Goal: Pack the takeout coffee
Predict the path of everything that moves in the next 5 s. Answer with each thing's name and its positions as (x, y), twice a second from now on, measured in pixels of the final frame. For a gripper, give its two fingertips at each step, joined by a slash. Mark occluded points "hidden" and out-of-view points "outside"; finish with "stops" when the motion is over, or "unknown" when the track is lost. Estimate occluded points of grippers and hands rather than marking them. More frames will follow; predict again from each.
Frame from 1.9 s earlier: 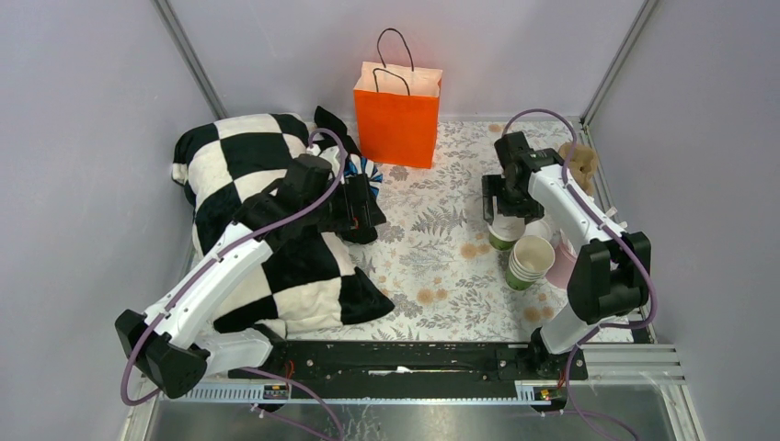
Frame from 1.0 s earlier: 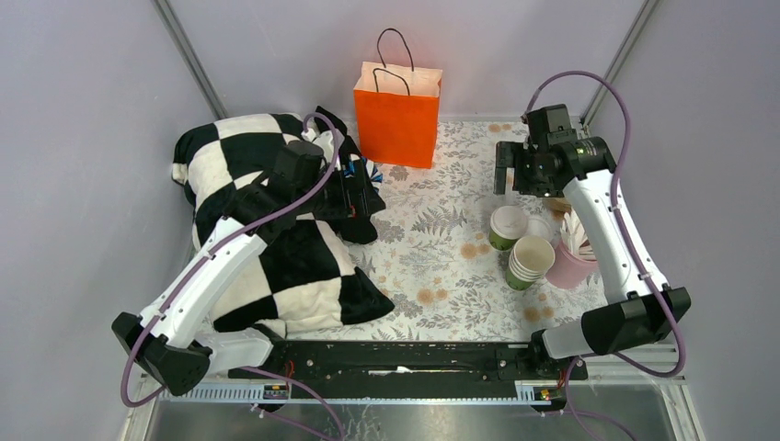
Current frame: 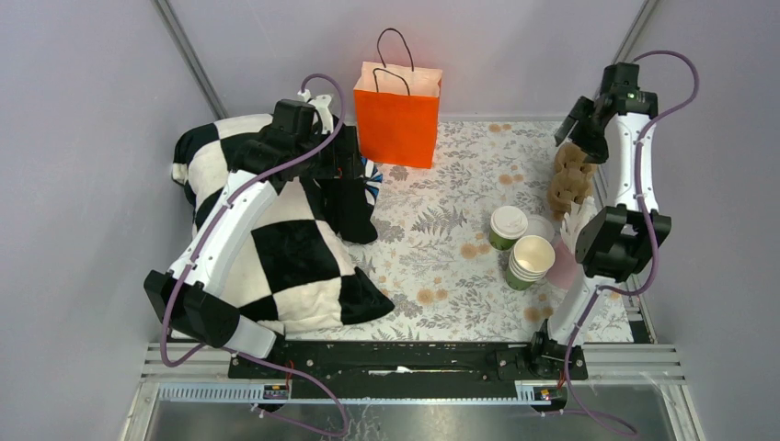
brown cardboard cup carrier: (569, 178) (569, 178) (569, 178) (569, 178) (570, 177) (570, 175) (572, 172) (565, 169) (549, 139) (460, 148) (416, 201)
robot's left gripper: (329, 169)/(363, 170) (333, 171)/(366, 172) (325, 168)/(358, 165) (324, 168)/(357, 165) (324, 168)/(356, 165) (324, 168)/(357, 165) (324, 168)/(357, 165) (324, 169)/(357, 167) (329, 176)/(362, 173) (336, 168)/(367, 158) (355, 170)/(378, 157)
robot's right gripper: (557, 145)/(583, 160) (558, 161)/(576, 171) (557, 173)/(570, 180) (559, 172)/(568, 177) (562, 175)/(563, 175) (562, 175)/(562, 175) (568, 170)/(568, 170) (563, 165)/(563, 165) (549, 146)/(549, 146) (456, 163)/(456, 163) (419, 215)/(419, 215)

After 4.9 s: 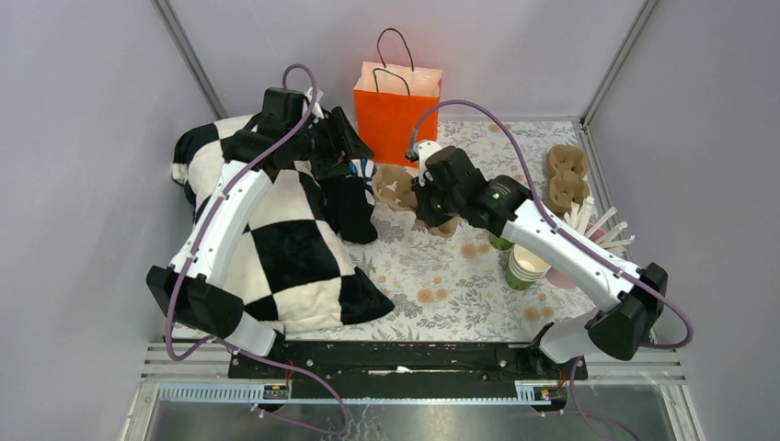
brown cardboard cup carrier: (416, 201) (416, 201) (413, 201) (390, 194) (391, 182) (398, 166) (400, 163) (402, 163) (431, 152) (505, 168) (498, 191)
robot's left gripper: (351, 169)/(374, 154) (374, 181)/(396, 175) (377, 179)/(379, 179) (367, 169)/(367, 169) (355, 163)/(355, 163) (352, 150)/(352, 150) (352, 149)/(352, 149) (352, 151)/(352, 151) (323, 158)/(351, 143) (305, 111)/(339, 95) (335, 82)/(364, 76)
robot's right gripper: (419, 214)/(419, 214) (420, 215)/(420, 215) (419, 216)/(419, 216) (415, 228)/(447, 216) (452, 190)/(466, 201) (447, 178)/(452, 189) (450, 174)/(450, 179) (450, 172)/(450, 173) (476, 163)/(476, 163) (550, 177)/(550, 177) (537, 191)/(537, 191)

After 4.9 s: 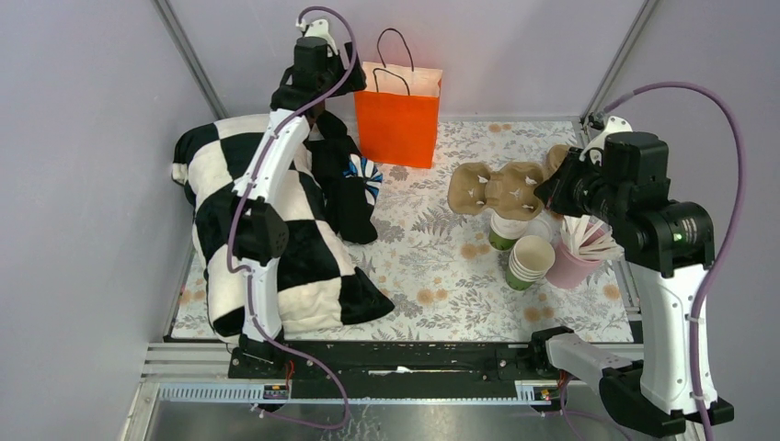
orange paper bag: (397, 115) (397, 115) (398, 115) (399, 115) (404, 117) (410, 119) (414, 121) (415, 122) (415, 123) (421, 131) (410, 211)
brown cardboard cup carrier: (498, 190) (496, 194) (498, 195) (498, 195) (498, 196) (498, 198) (500, 198) (508, 195) (516, 191) (527, 181) (510, 173)
robot's left gripper: (331, 81)/(362, 75) (352, 83)/(367, 79) (364, 73)/(370, 72) (363, 73)/(363, 73) (373, 77)/(373, 77) (366, 90)/(377, 85) (374, 98)/(394, 78) (413, 90)/(419, 64) (414, 72)/(414, 70) (412, 94)/(412, 94) (409, 139)/(409, 139)
robot's right gripper: (539, 190)/(539, 190) (534, 192)/(534, 192) (535, 192)/(535, 192) (536, 192)/(536, 192) (537, 192)/(537, 192) (539, 196)/(539, 196) (543, 204)/(543, 204) (544, 203)/(544, 203) (547, 202)/(547, 202) (572, 187)/(572, 187) (554, 177)/(554, 177)

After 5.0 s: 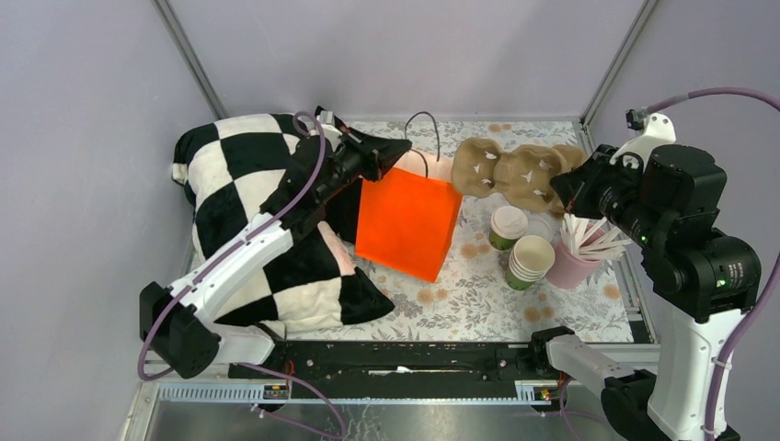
orange paper bag: (409, 217) (416, 220) (408, 214) (407, 224) (408, 219) (408, 220) (409, 221) (423, 230) (432, 236) (433, 236) (426, 238)
brown cardboard cup carrier: (508, 173) (492, 181) (490, 174) (482, 174) (481, 175) (483, 178) (488, 178) (493, 177) (484, 192) (474, 202) (453, 203)
robot's left gripper: (409, 141)/(409, 141) (415, 154)/(415, 154) (417, 173)/(417, 172) (354, 200)/(375, 190) (352, 152)/(392, 153) (367, 159)/(386, 163) (379, 165)/(379, 165) (384, 182)/(384, 182) (385, 204)/(388, 201) (378, 208)/(399, 197) (352, 198)/(384, 192)
robot's right gripper: (553, 178)/(553, 178) (540, 185)/(540, 185) (537, 178)/(537, 178) (529, 177)/(529, 177) (530, 178)/(530, 178) (532, 182)/(532, 182) (534, 182)/(534, 182) (548, 181)/(548, 181) (533, 189)/(533, 189) (519, 198)/(519, 198) (476, 201)/(476, 201)

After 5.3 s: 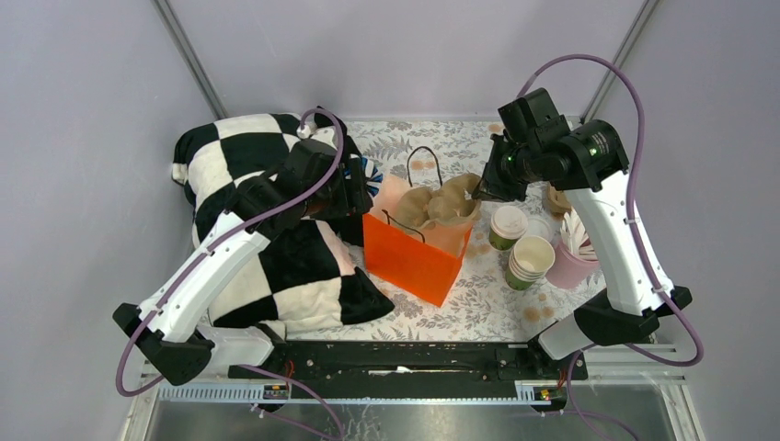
orange paper bag: (420, 239) (421, 235) (423, 233) (434, 220) (435, 217) stops
brown cardboard cup carrier: (439, 203) (439, 200) (438, 195) (427, 193) (428, 190) (430, 187) (433, 191) (433, 201) (434, 212) (436, 220) hidden
robot's left gripper: (340, 206)/(370, 202) (320, 213)/(348, 202) (351, 236)/(370, 228) (372, 252)/(391, 244) (365, 254)/(385, 247) (357, 245)/(380, 241) (353, 246)/(381, 241) (363, 240)/(390, 235) (365, 240)/(392, 236) (364, 242)/(392, 237) (350, 240)/(379, 235)
robot's right gripper: (475, 195)/(475, 195) (478, 193)/(478, 193) (472, 184)/(472, 184) (458, 182)/(458, 182) (463, 188)/(463, 188) (459, 172)/(459, 172) (458, 181)/(458, 181) (448, 186)/(448, 186) (446, 201)/(446, 201) (444, 203)/(445, 203) (445, 196)/(468, 194)

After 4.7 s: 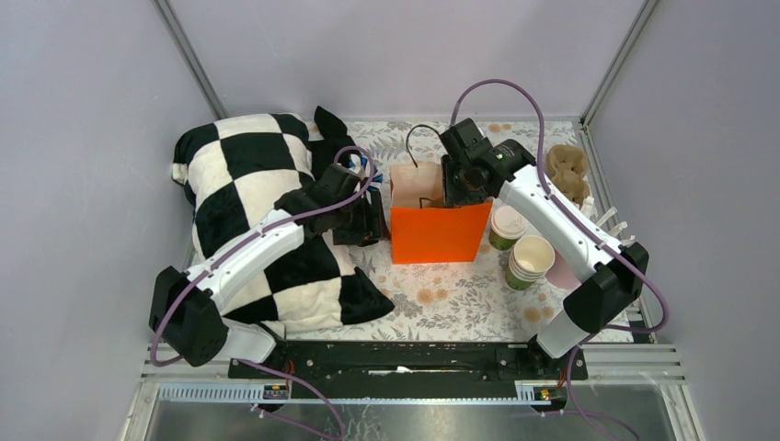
orange paper bag: (439, 213) (439, 213) (439, 213) (439, 213) (441, 211) (445, 208) (428, 215) (427, 220) (425, 213) (421, 198) (422, 212)
green coffee cup with white lid: (507, 228) (507, 228) (507, 228) (507, 228) (510, 228) (523, 233) (520, 245) stops
robot's left gripper: (361, 241)/(389, 237) (343, 236)/(375, 231) (356, 196)/(386, 185) (381, 179)/(409, 173) (389, 176)/(391, 176) (373, 160)/(385, 158) (367, 187)/(400, 184) (364, 175)/(398, 172) (383, 181)/(384, 181) (377, 164)/(377, 164) (376, 187)/(376, 187)
robot's right gripper: (447, 202)/(461, 201) (445, 184)/(477, 182) (485, 186)/(525, 187) (479, 188)/(495, 187) (487, 183)/(487, 183) (485, 187)/(485, 187) (470, 200)/(470, 200) (467, 204)/(467, 204) (466, 198)/(466, 198) (472, 182)/(472, 182) (468, 190)/(468, 190)

